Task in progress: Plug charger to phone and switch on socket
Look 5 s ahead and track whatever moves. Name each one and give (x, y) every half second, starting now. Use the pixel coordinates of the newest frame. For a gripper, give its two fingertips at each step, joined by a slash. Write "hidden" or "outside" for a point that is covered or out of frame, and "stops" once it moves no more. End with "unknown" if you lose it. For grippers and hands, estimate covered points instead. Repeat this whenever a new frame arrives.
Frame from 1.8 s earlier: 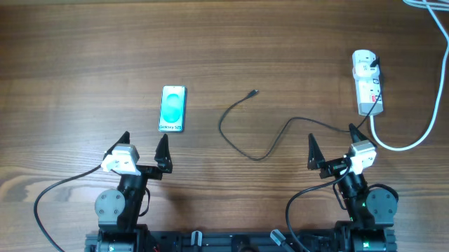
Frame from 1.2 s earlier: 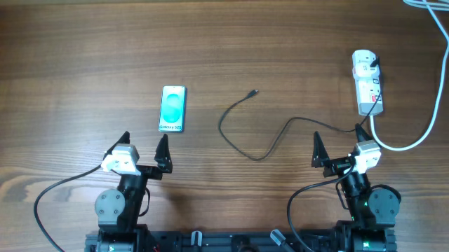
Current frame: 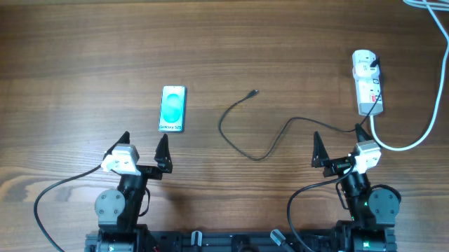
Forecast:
robot's left gripper: (129, 133)/(164, 135) (124, 105)/(161, 106) (155, 95)/(187, 96) (154, 101)/(185, 100) (155, 107)/(183, 106) (161, 107)/(187, 108) (162, 109)/(186, 109) (164, 109)/(184, 109) (164, 108)/(183, 108) (165, 104)/(184, 102) (174, 106)/(193, 102)

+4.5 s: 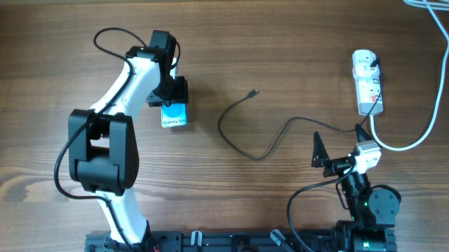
turquoise Galaxy phone: (173, 104) (180, 106) (204, 103) (199, 96) (197, 94) (196, 94) (195, 94) (193, 94) (192, 95) (192, 96) (200, 98)
robot's left gripper: (165, 104)/(184, 102) (174, 106)/(193, 102) (204, 113)/(217, 100) (196, 103)/(200, 81) (197, 102)/(200, 80) (197, 102)/(200, 80) (197, 102)/(200, 80) (194, 100)/(199, 79) (182, 102)/(190, 84) (188, 102)/(197, 84) (187, 101)/(196, 84)
robot's right gripper: (317, 132)/(355, 125) (317, 132)/(355, 125) (317, 132)/(355, 125) (317, 132)/(355, 125) (317, 132)/(355, 125) (319, 131)/(358, 125) (322, 128)/(351, 129) (313, 125)/(339, 129) (300, 113)/(325, 118) (271, 114)/(296, 119) (244, 91)/(258, 96)

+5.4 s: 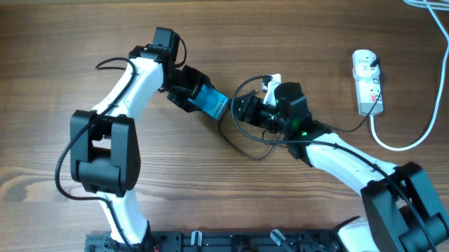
turquoise Galaxy phone: (207, 99) (217, 102) (219, 102) (221, 101) (224, 100) (276, 97) (294, 87) (262, 68) (254, 66) (221, 67) (174, 66)
robot's left gripper: (202, 106)/(212, 89) (214, 111)/(225, 95) (216, 112)/(228, 96) (216, 109)/(227, 93) (215, 113)/(233, 86) (218, 102)/(239, 77) (246, 81)/(255, 56) (248, 71)/(252, 60) (253, 60)/(253, 59) (232, 61)/(233, 61) (165, 58)/(165, 57)
robot's right gripper: (229, 102)/(242, 106) (221, 107)/(230, 111) (222, 106)/(228, 109) (224, 104)/(225, 104) (226, 101)/(227, 101) (275, 92)/(276, 92) (294, 81)/(294, 82) (259, 69)/(259, 69) (256, 69)/(256, 70) (260, 74)/(261, 94) (248, 90)/(264, 96)

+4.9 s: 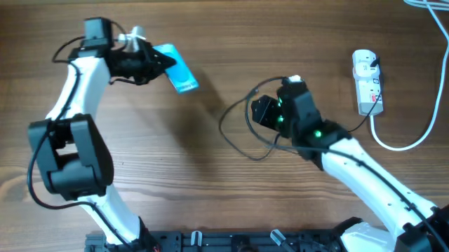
turquoise Galaxy phone: (175, 68) (169, 60) (163, 54) (163, 54) (163, 54) (163, 54) (163, 54) (164, 55) (165, 56) (178, 59) (197, 63)
black charging cable: (283, 131) (283, 131) (283, 131) (284, 131) (288, 131) (303, 138) (305, 140) (304, 140) (307, 141) (299, 141) (285, 139)
robot's left gripper: (177, 64)/(177, 64) (163, 49)/(163, 48) (163, 49)/(163, 48) (163, 49)/(163, 48) (163, 49)/(163, 48) (163, 49)/(163, 48) (163, 49)/(163, 48) (163, 49)/(163, 48) (165, 50)/(165, 50) (165, 51)/(165, 51) (199, 57)/(199, 57)
robot's right gripper: (254, 103)/(270, 110) (227, 81)/(253, 92) (251, 86)/(259, 91) (244, 88)/(250, 92) (247, 95)/(248, 95) (273, 111)/(274, 112) (266, 117)/(273, 119) (262, 118)/(263, 118) (263, 123)/(263, 123) (256, 120)/(256, 120) (215, 119)/(215, 119)

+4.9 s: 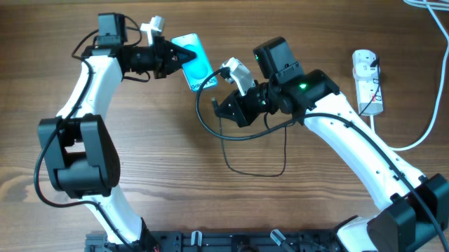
turquoise Galaxy phone: (195, 62) (205, 64) (218, 70) (219, 70) stops
robot's left gripper: (195, 57)/(195, 56) (206, 58)/(206, 58) (220, 63)/(220, 63) (223, 65)/(223, 65) (223, 65)/(223, 65) (223, 65)/(223, 65) (223, 65)/(223, 65) (223, 65)/(223, 65) (225, 66)/(225, 66) stops
robot's right gripper: (217, 112)/(217, 112) (225, 120)/(225, 120) (225, 119)/(225, 119) (224, 118)/(225, 117) (226, 116)/(227, 116) (228, 122)/(228, 122) stops

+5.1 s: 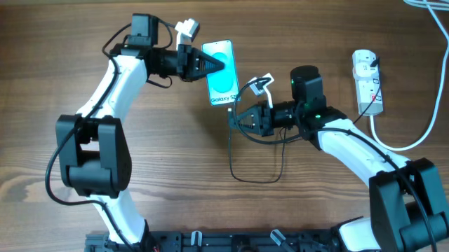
robot's left gripper: (223, 66)/(223, 66) (225, 68)/(225, 68) (227, 69)/(227, 69) (227, 68)/(227, 68) (227, 68)/(227, 68) (227, 68)/(227, 68) (228, 69)/(228, 69) (229, 69)/(229, 69) stops
robot's right gripper: (230, 123)/(230, 123) (228, 120)/(229, 120) (229, 122)/(229, 122) (230, 121)/(230, 121) (230, 122)/(230, 122) (229, 121)/(229, 121) (229, 121)/(229, 121) (230, 120)/(230, 120) (231, 118)/(231, 118) (234, 116)/(234, 116) (239, 108)/(242, 106)

